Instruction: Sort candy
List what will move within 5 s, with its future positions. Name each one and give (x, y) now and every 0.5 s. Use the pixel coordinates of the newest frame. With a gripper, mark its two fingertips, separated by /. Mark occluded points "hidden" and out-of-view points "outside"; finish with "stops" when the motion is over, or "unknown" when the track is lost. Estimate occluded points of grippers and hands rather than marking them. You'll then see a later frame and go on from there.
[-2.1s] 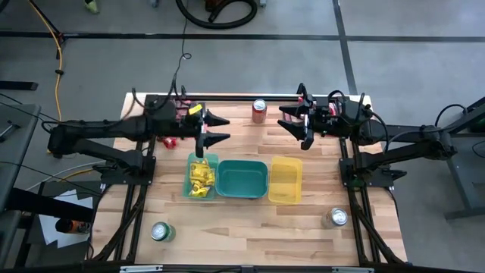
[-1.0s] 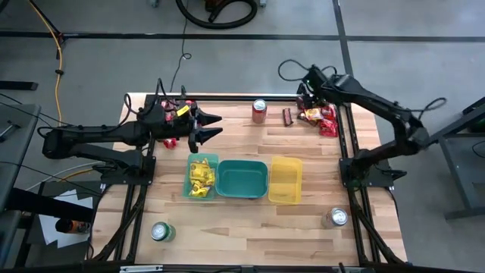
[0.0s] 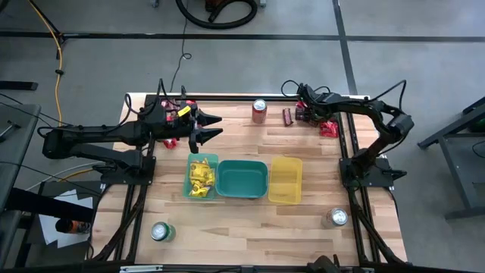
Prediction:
yellow wrapped candy: hidden (308, 94) (289, 99) (267, 118) (245, 136) (231, 146) (231, 145) (229, 144) (214, 144) (203, 157) (201, 169)
robot's left gripper: (222, 120)/(223, 129) (210, 109)/(211, 120) (210, 108)/(210, 118) (210, 108)/(210, 118) (224, 127)/(224, 138) (228, 141)/(226, 154) (229, 138)/(228, 152) (230, 145)/(230, 146) (214, 143)/(214, 144) (203, 160)/(203, 160) (197, 169)/(197, 173)
robot's right gripper: (310, 119)/(317, 119) (310, 103)/(310, 103) (293, 108)/(293, 108) (261, 133)/(261, 133) (240, 145)/(240, 145) (236, 148)/(236, 148) (236, 147)/(236, 147) (236, 148)/(236, 145) (253, 133)/(256, 118) (265, 129)/(269, 115) (265, 130)/(269, 116)

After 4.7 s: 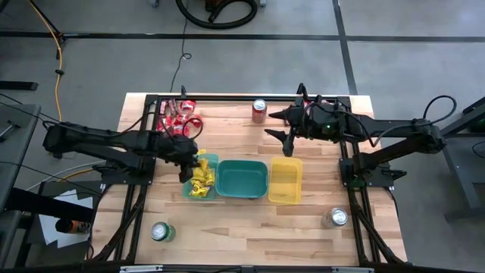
red wrapped candy: hidden hidden (170, 142) (170, 142) (170, 142) (170, 142) (169, 142) (167, 142) (172, 132) (209, 132) (231, 136)
robot's left gripper: (200, 164)/(200, 165) (199, 165)/(201, 173) (178, 130)/(186, 138) (169, 139)/(178, 147) (171, 140)/(179, 147) (171, 140)/(179, 147) (169, 139)/(178, 145) (167, 141)/(173, 147) (179, 139)/(179, 139) (211, 121)/(211, 121) (243, 142)/(243, 142)
robot's right gripper: (265, 130)/(269, 116) (265, 130)/(269, 116) (265, 128)/(270, 115) (265, 128)/(270, 115) (265, 128)/(270, 115) (265, 128)/(270, 115) (265, 128)/(270, 115) (265, 128)/(270, 115) (266, 129)/(270, 115) (264, 127)/(269, 113) (257, 140)/(259, 127)

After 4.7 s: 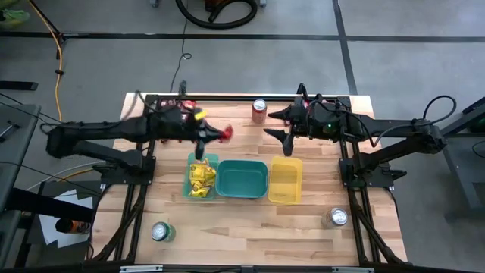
red wrapped candy: (227, 134) (234, 138) (242, 141) (257, 138) (278, 143) (285, 172) (287, 184) stops
red wrapped candy: hidden hidden hidden hidden hidden (327, 124) (327, 124) hidden hidden hidden (320, 95)
robot's left gripper: (226, 135)/(226, 135) (244, 144)/(244, 144) (244, 143)/(244, 143) (233, 139)/(233, 144) (216, 134)/(218, 143) (214, 133)/(216, 142) stops
robot's right gripper: (264, 130)/(268, 117) (251, 148)/(251, 135) (248, 147)/(249, 139) (262, 135)/(262, 134) (279, 134)/(279, 134) (293, 183)/(293, 183) (291, 179)/(293, 171) (315, 122)/(326, 119) (322, 124)/(332, 126) (324, 126)/(330, 128) (323, 110)/(323, 110)

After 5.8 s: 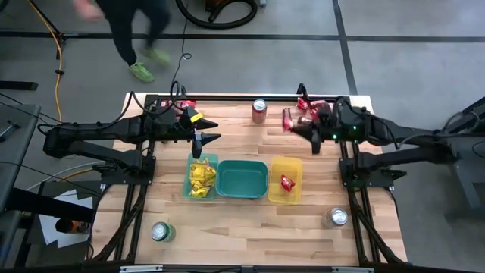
red wrapped candy: (289, 124) (286, 177) (286, 185) stops
red wrapped candy: hidden hidden hidden hidden hidden hidden hidden hidden (205, 103) (211, 120) (225, 136)
robot's left gripper: (218, 126)/(220, 135) (218, 125)/(220, 134) (218, 124)/(221, 133) (218, 124)/(221, 133) (218, 125)/(221, 134) (197, 120)/(203, 123) (191, 125)/(198, 128) (196, 124)/(201, 127) (202, 116)/(202, 116) (208, 121)/(208, 121) (228, 146)/(228, 146)
robot's right gripper: (291, 131)/(291, 131) (292, 180)/(292, 180) (289, 183)/(292, 177) (272, 153)/(275, 141) (261, 142)/(264, 130) (263, 137)/(266, 126) (263, 135)/(267, 125) (263, 135)/(267, 124) (263, 135)/(267, 124) (260, 136)/(262, 124) (242, 146)/(242, 135)

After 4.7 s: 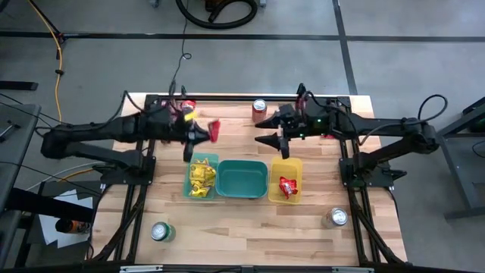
red wrapped candy: (214, 130) (232, 140) (235, 140) (236, 139) (258, 137) (283, 156) (289, 170) (290, 174) (287, 174) stops
robot's left gripper: (215, 137)/(215, 137) (232, 144)/(232, 144) (236, 144)/(236, 144) (236, 144)/(236, 145) (217, 134)/(219, 143) (208, 128)/(211, 137) stops
robot's right gripper: (255, 138)/(255, 126) (237, 147)/(238, 138) (236, 142)/(239, 135) (237, 139)/(237, 138) (258, 130)/(258, 130) (286, 157)/(286, 157) (289, 169)/(290, 168) (290, 174)/(295, 165) (285, 177)/(292, 169) (305, 143)/(316, 136) (321, 129)/(331, 131)

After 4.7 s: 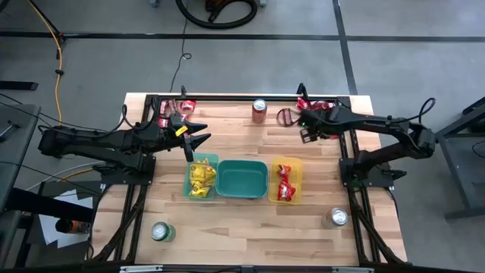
red wrapped candy: (329, 130) (329, 130) hidden (296, 128) (293, 143) (287, 167) (281, 179) (278, 182) stops
robot's left gripper: (208, 127)/(211, 134) (208, 127)/(211, 134) (208, 127)/(211, 134) (201, 116)/(205, 124) (200, 113)/(204, 121) (200, 113)/(204, 121) (196, 111)/(200, 117) (202, 123)/(204, 132) (204, 128)/(205, 134) (183, 128)/(190, 131) (177, 129)/(185, 132)
robot's right gripper: (316, 134)/(326, 131) (323, 130)/(332, 133) (327, 136)/(332, 138) (312, 124)/(313, 124) (287, 157)/(288, 157) (288, 174)/(289, 173) (288, 180)/(291, 172) (265, 142)/(269, 133) (251, 134)/(255, 125) (264, 140)/(270, 131) (280, 143)/(286, 133)

